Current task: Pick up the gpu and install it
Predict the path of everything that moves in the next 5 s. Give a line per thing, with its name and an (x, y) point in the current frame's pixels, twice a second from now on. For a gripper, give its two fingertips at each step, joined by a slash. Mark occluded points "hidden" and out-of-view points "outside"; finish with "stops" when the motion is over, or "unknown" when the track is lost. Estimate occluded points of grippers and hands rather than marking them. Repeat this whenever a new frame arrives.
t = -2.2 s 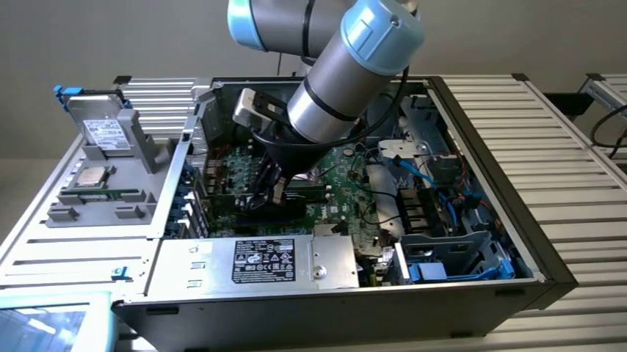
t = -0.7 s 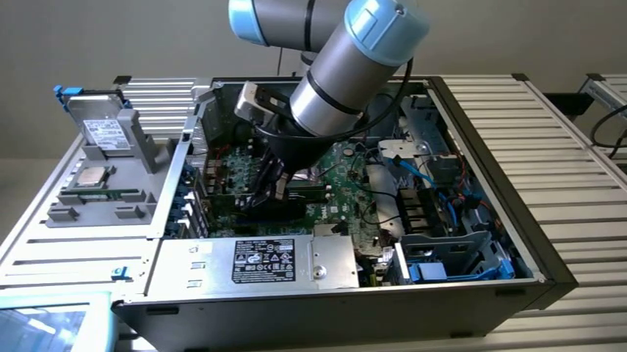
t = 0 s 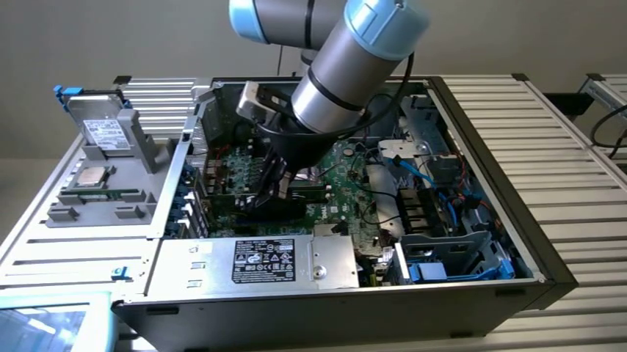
gripper: (258, 193)/(255, 211) (265, 196)/(263, 213) (271, 194)/(269, 211) (278, 194)/(276, 211) (278, 194)/(277, 211) (279, 195)/(278, 212) (279, 196)/(278, 213) (279, 198)/(278, 215) (284, 201)/(283, 218) (288, 202)/(287, 218) (288, 199)/(288, 215)

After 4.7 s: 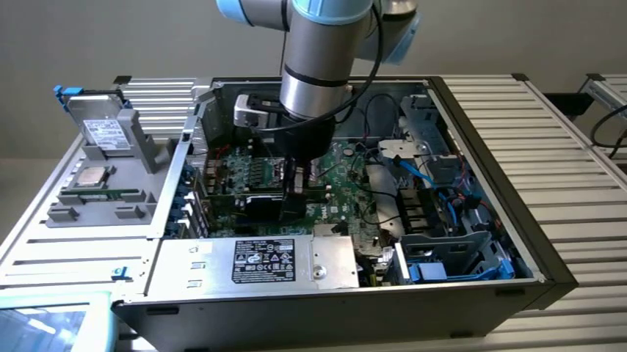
gripper: (288, 202)/(288, 218) (288, 197)/(288, 213) (293, 194)/(293, 210) (298, 194)/(298, 209) (295, 192)/(295, 208) (293, 191)/(292, 206) (288, 191)/(288, 206) (280, 192)/(279, 207) (274, 192)/(272, 207) stops

